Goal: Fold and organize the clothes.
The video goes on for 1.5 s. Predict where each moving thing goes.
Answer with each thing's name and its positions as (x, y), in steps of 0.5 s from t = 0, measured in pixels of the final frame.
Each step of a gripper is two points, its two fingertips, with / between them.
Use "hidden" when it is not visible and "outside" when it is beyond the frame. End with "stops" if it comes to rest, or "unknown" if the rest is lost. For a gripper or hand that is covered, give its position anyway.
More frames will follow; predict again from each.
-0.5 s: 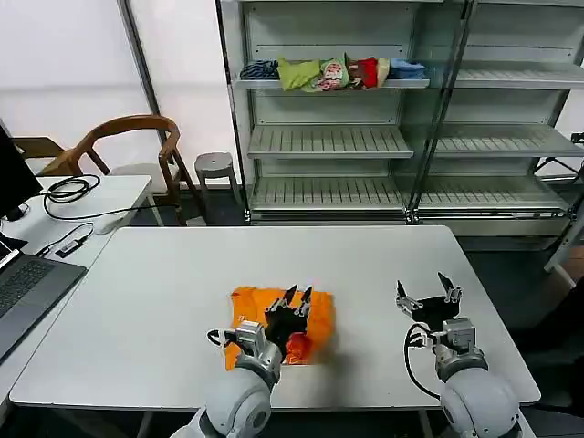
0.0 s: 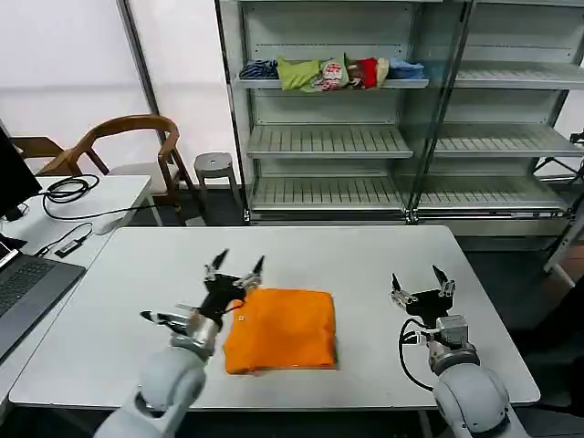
robot's left gripper: (238, 253)/(269, 258) (164, 252)/(197, 260) (148, 253)/(182, 261) (150, 250)/(185, 259)
robot's right gripper: (393, 270)/(427, 263) (385, 262)/(418, 255) (377, 255)/(408, 248) (377, 256)/(409, 249)

